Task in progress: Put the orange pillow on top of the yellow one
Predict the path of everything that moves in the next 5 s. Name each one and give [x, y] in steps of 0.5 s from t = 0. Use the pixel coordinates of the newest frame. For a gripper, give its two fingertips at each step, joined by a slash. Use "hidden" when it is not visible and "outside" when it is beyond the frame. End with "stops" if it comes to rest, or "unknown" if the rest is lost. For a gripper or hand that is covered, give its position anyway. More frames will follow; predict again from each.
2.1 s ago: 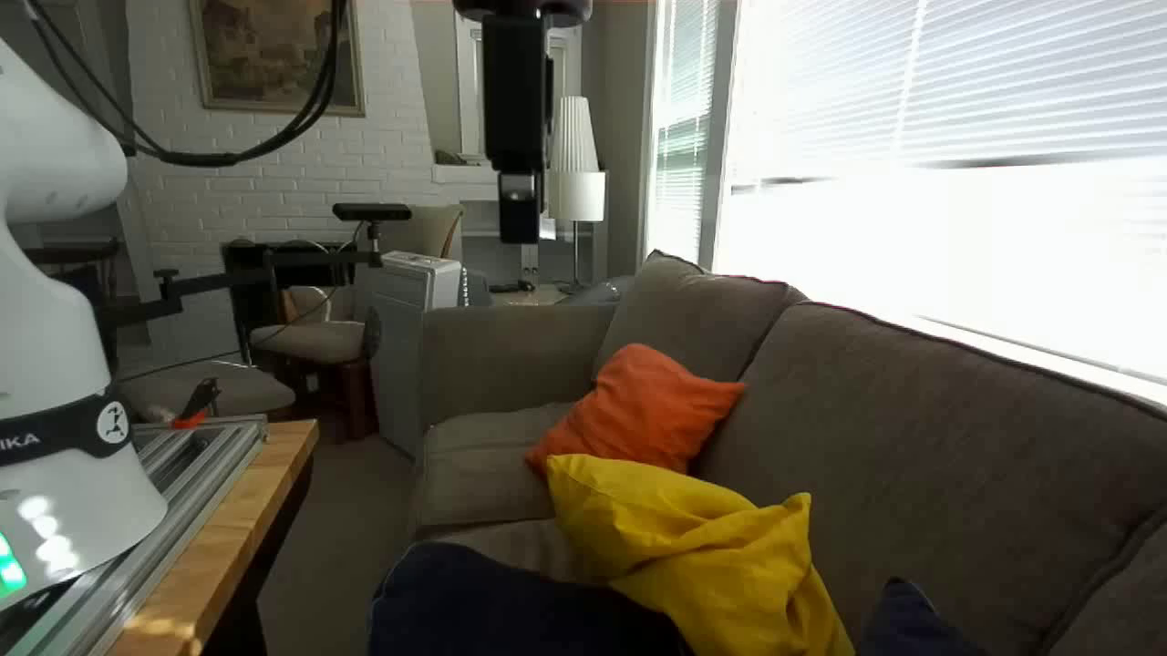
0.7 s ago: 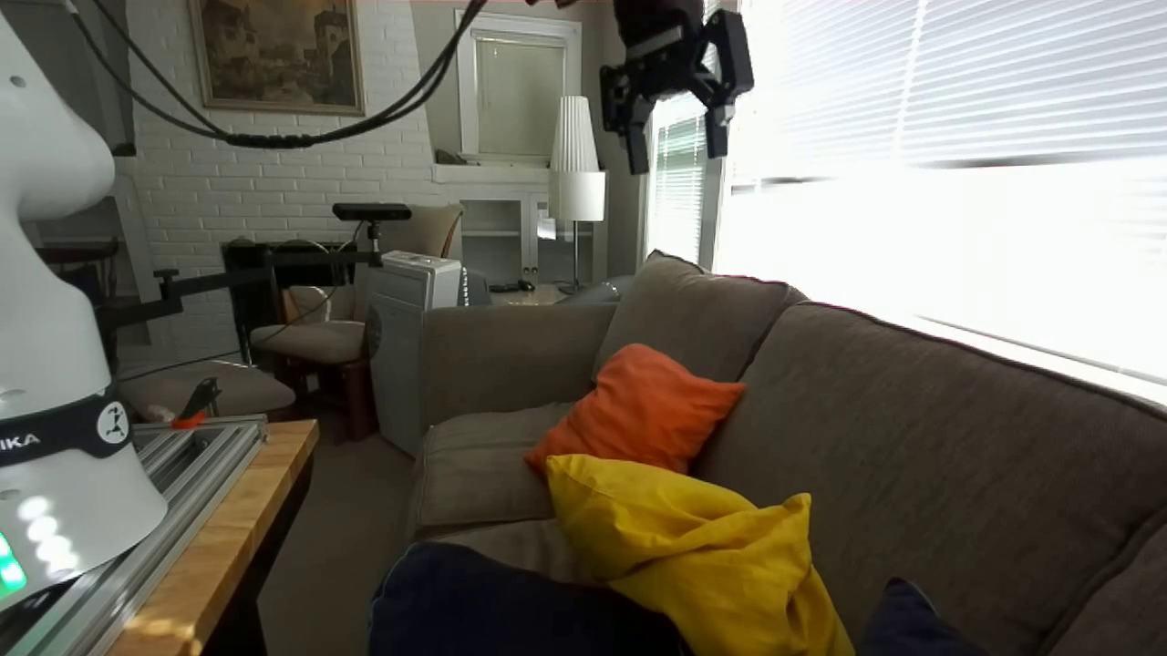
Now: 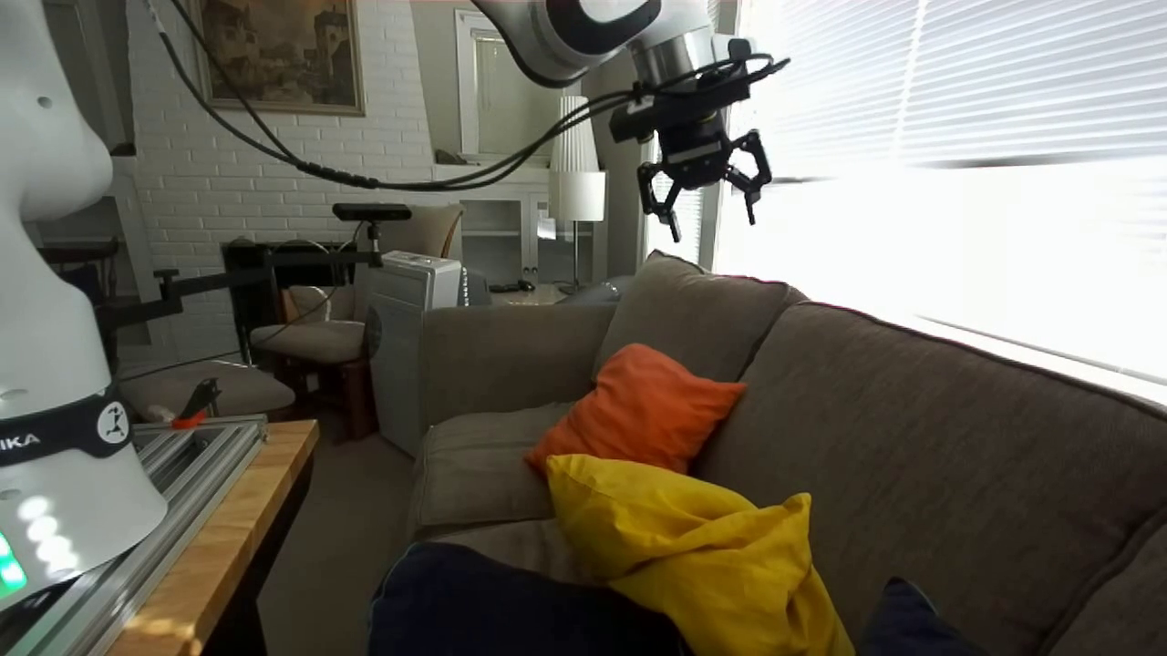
gripper: [750, 223]/[682, 239] [695, 248]/[637, 258] [694, 249]/[636, 259] [701, 256]/[644, 268] [715, 278]/[664, 290] [707, 297]/[665, 309] [686, 324]/[649, 332] [674, 351]/[640, 359] [675, 376]/[643, 385] [673, 378]/[641, 387] [699, 377]/[673, 395]

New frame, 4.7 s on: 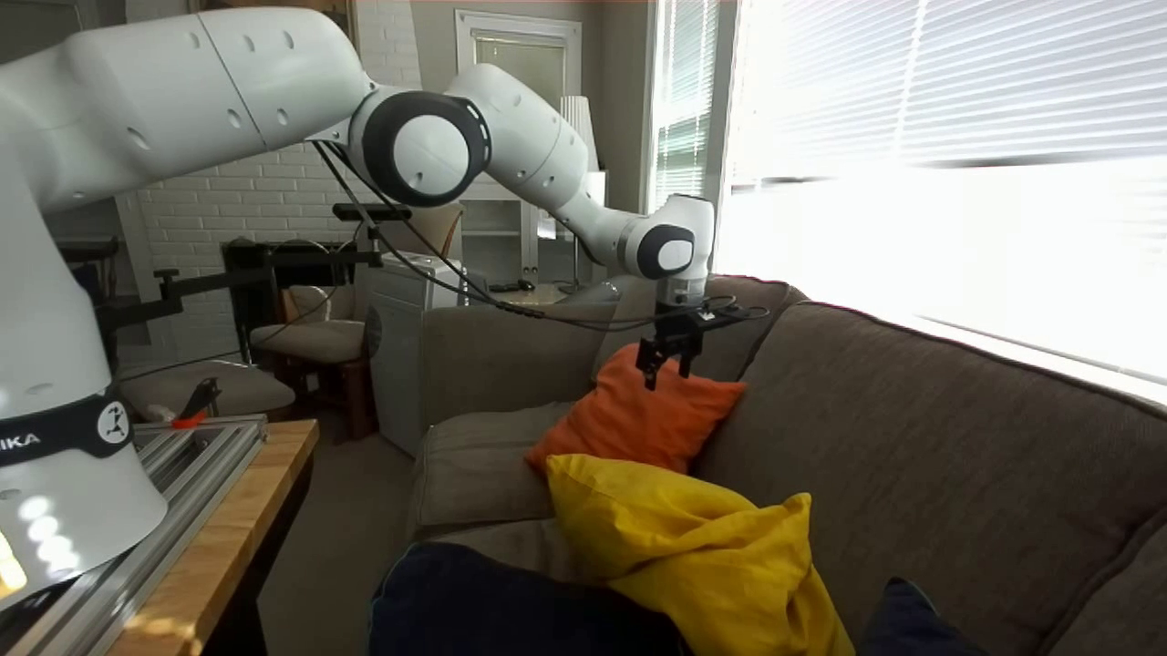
orange pillow: [636, 417] [636, 417] [636, 418] [636, 419] [637, 419] [640, 417] [643, 416] [649, 412] [668, 394] [688, 369] [711, 347]
gripper: [682, 377]/[651, 388] [700, 377]/[677, 399] [703, 385]/[684, 412] [703, 399]/[691, 417] [700, 405]/[698, 409] [699, 373]/[698, 375] [697, 369]/[695, 372] [702, 362]/[701, 364] [725, 303]/[724, 306] [740, 267]/[738, 270] [759, 220]/[756, 224]

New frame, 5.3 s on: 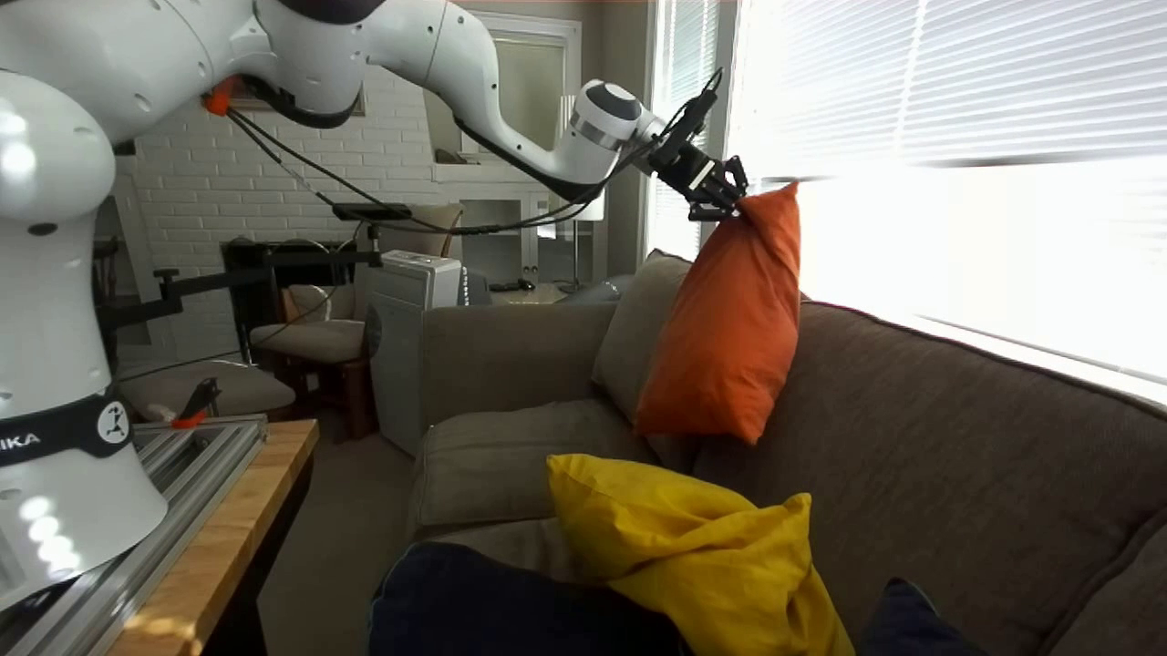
orange pillow: [728, 333] [719, 352] [720, 359] [721, 365] [725, 366] [737, 359] [753, 350] [748, 350] [737, 354] [739, 356] [746, 361]
gripper: [757, 213]/[753, 217] [732, 234]/[728, 239] [735, 237]/[731, 241] [733, 245]/[729, 250] [744, 244]/[740, 249] [753, 230]/[750, 234] [764, 209]/[761, 214] [757, 192]/[755, 197] [746, 196]/[745, 201] [745, 203]/[745, 208] [763, 205]/[763, 211]

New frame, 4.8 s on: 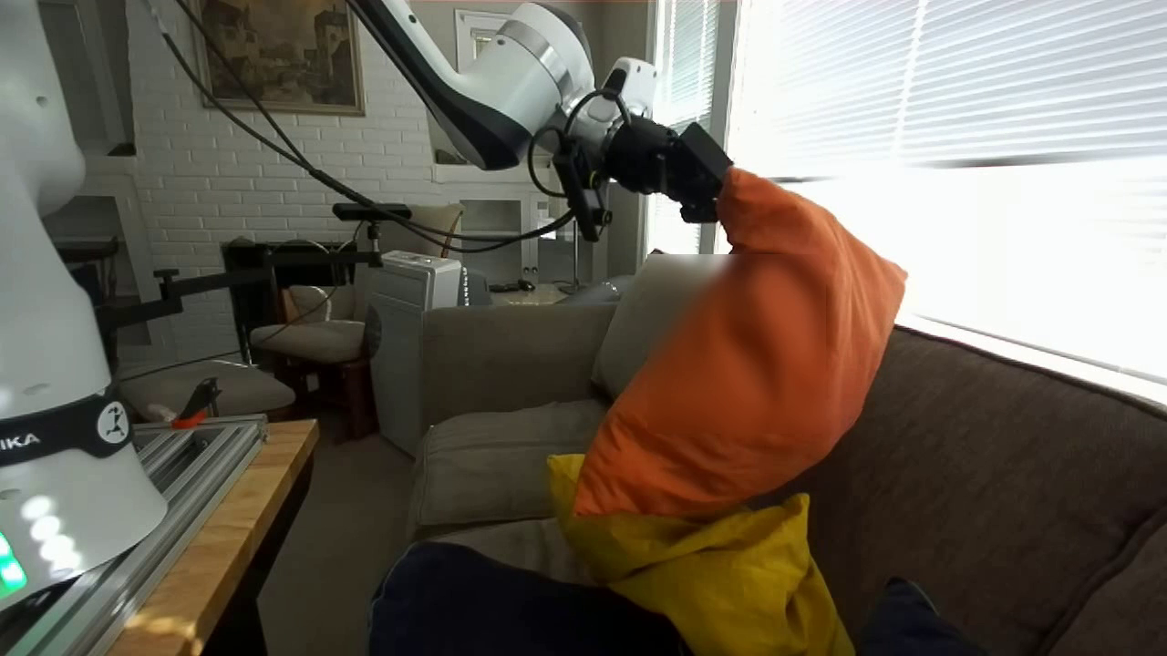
orange pillow: [746, 361] [746, 361] [746, 385] [815, 496] [831, 521] stops
gripper: [763, 205]/[762, 210] [762, 205]/[761, 210] [759, 207]/[758, 219] [758, 199]/[755, 226] [758, 199]/[754, 226] [753, 188]/[746, 228] [737, 204]/[723, 225] [697, 259]/[689, 266] [669, 279]/[657, 276] [658, 282]/[642, 275] [627, 269]/[615, 268]

